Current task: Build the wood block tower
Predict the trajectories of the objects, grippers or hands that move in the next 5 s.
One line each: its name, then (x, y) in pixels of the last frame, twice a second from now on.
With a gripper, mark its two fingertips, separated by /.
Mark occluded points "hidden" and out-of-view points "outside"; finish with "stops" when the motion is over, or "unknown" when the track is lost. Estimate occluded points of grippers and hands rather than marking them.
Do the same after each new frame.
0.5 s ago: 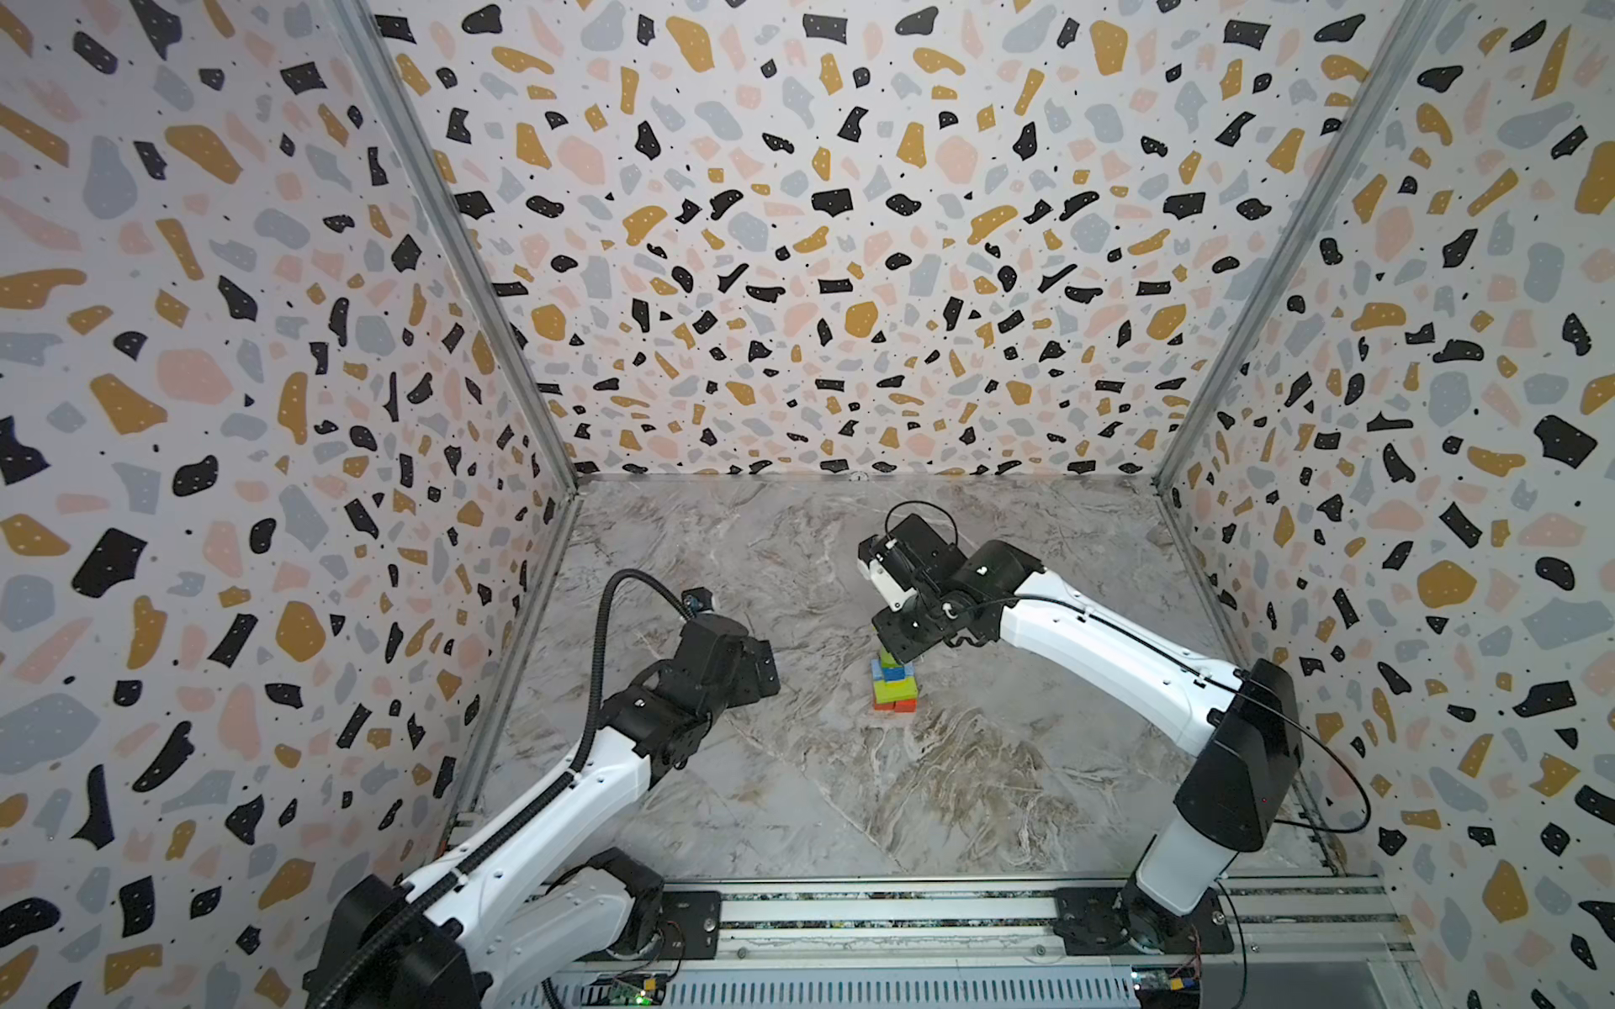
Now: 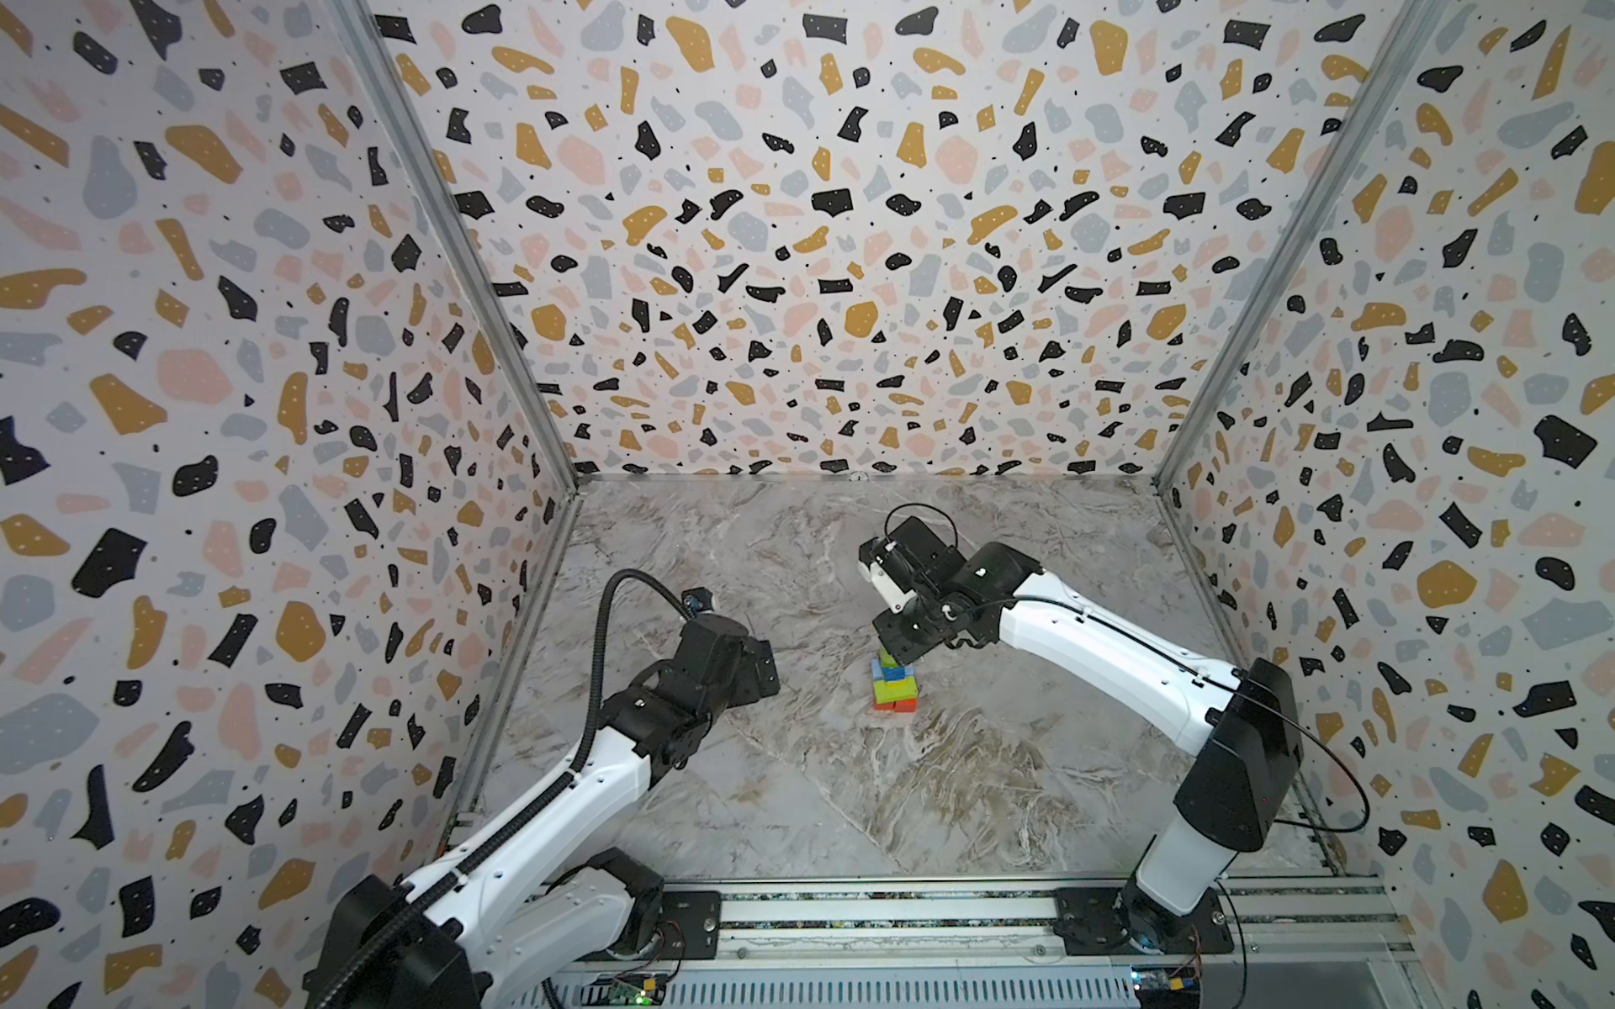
robot's left gripper: (702, 667)/(768, 654) (702, 667)/(768, 654) (700, 664)/(767, 651) (670, 615)/(740, 596) (595, 605)/(661, 572) (602, 620)/(668, 602) (591, 629)/(656, 610) (609, 605)/(674, 592) (632, 614)/(694, 611) (591, 642)/(660, 624) (605, 650)/(672, 638)
robot's right gripper: (885, 642)/(904, 630) (883, 643)/(909, 626) (885, 630)/(919, 610) (984, 557)/(1043, 548) (1043, 620)/(1111, 625) (1069, 649)/(1140, 655) (1069, 642)/(1139, 648) (1064, 624)/(1132, 627) stops

